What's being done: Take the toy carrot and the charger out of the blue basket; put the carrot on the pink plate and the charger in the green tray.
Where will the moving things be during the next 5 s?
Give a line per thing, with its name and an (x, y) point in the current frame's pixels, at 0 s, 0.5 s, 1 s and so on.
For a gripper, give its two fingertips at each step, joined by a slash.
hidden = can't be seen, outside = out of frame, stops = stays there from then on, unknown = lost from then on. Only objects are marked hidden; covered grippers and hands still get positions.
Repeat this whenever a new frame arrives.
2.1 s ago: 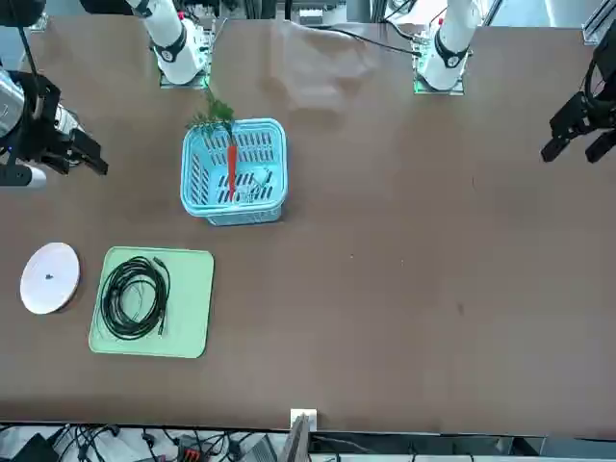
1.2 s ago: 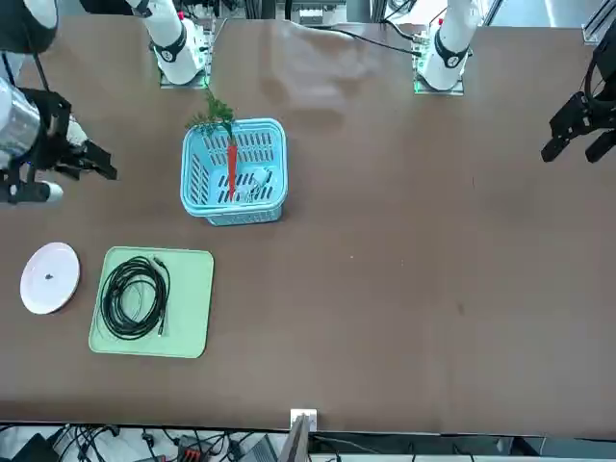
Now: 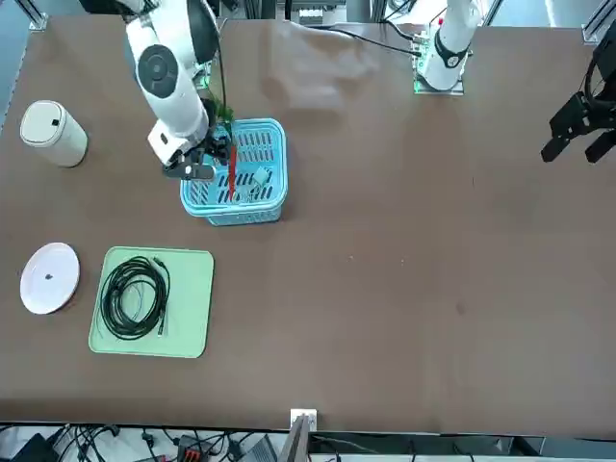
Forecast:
left gripper: (228, 164)/(208, 164) (244, 167)/(224, 167) (245, 167)/(227, 166) (243, 166)/(225, 164) (243, 165)/(225, 163) (244, 166)/(227, 163) (245, 167)/(227, 163) (244, 166)/(228, 163) (241, 165)/(229, 163) (237, 164)/(229, 162) (236, 164)/(227, 162)

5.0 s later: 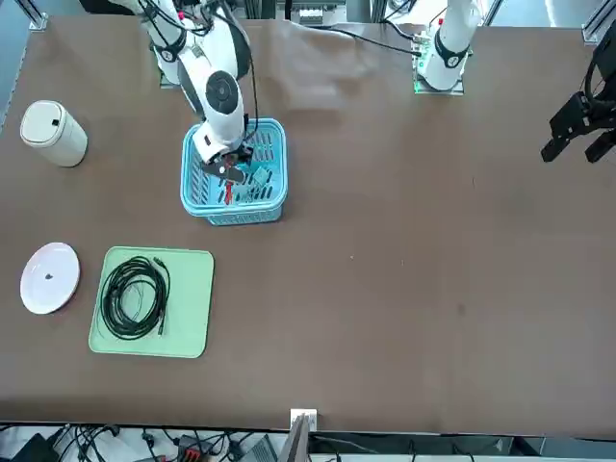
toy carrot with green leaves: (228, 150) (220, 143) (188, 142) (104, 150) (57, 176) (38, 206) (28, 231) (29, 239) (30, 244) (39, 246) (48, 248)
left gripper: (236, 164)/(227, 162) (227, 158)/(218, 156) (194, 159)/(184, 158) (115, 162)/(103, 164) (67, 185)/(56, 187) (48, 215)/(36, 217) (39, 240)/(26, 242) (39, 248)/(26, 250) (39, 253)/(25, 255) (47, 257)/(26, 261) (54, 261)/(27, 266)

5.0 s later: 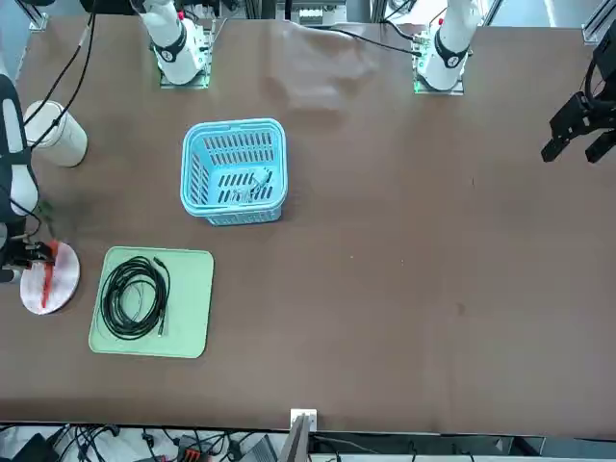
left gripper: (54, 261)/(27, 266) (52, 265)/(22, 269) (46, 264)/(14, 269) (50, 240)/(15, 245) (92, 199)/(56, 199) (155, 170)/(124, 169) (206, 167)/(182, 164) (225, 173)/(205, 169) (233, 184)/(215, 180) (244, 193)/(227, 190) (249, 197)/(234, 195)

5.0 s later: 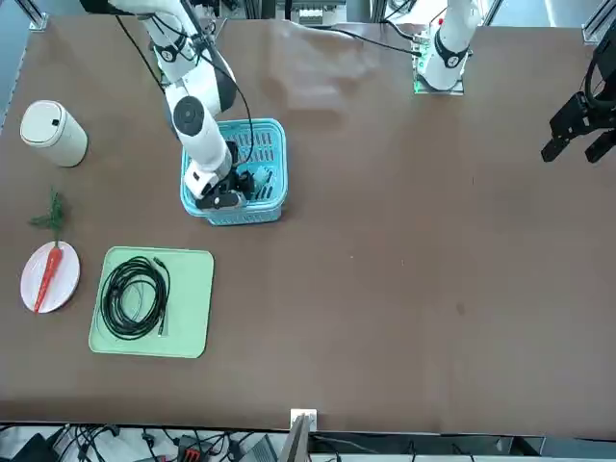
pale blue charger with cable: (252, 186) (252, 186) (252, 186) (252, 186) (248, 188) (238, 185) (221, 160) (224, 126) (190, 159) (163, 199) (149, 235)
left gripper: (249, 197)/(234, 195) (248, 197)/(236, 196) (246, 197)/(238, 196) (244, 197)/(240, 196) (238, 194)/(234, 193) (231, 182)/(225, 182) (220, 144)/(214, 144) (212, 114)/(205, 114) (184, 136)/(177, 136) (157, 179)/(150, 179) (140, 222)/(134, 222)

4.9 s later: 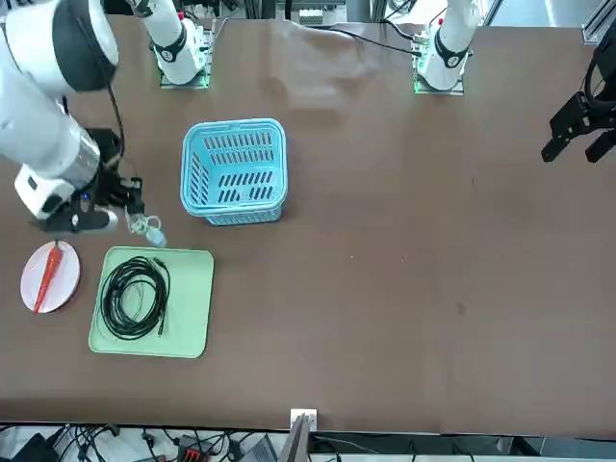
pale blue charger with cable: (146, 227) (159, 259) (163, 273) (166, 278) (170, 283) (170, 286) (166, 290) (159, 295) stops
left gripper: (138, 214)/(131, 214) (148, 247)/(141, 248) (153, 264)/(146, 265) (156, 269)/(149, 270) (158, 275)/(152, 275) (159, 279)/(152, 280) (167, 280)/(144, 281) (170, 277)/(141, 279) (142, 267)/(109, 269) (116, 243)/(78, 244) (100, 188)/(62, 188)

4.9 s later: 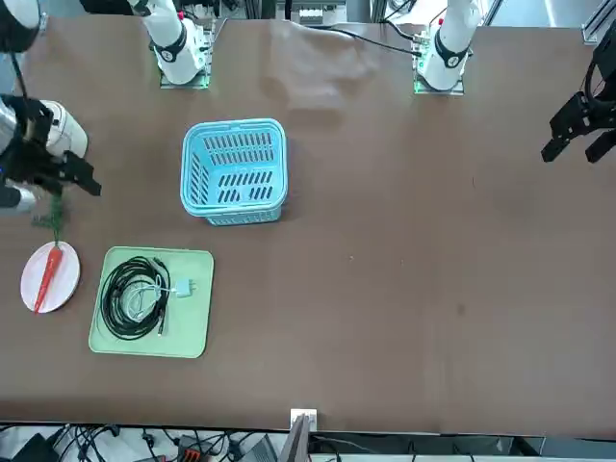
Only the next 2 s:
left gripper: (98, 194)/(60, 194) (107, 170)/(68, 168) (102, 180)/(64, 178) (98, 189)/(59, 187) (94, 196)/(56, 193)

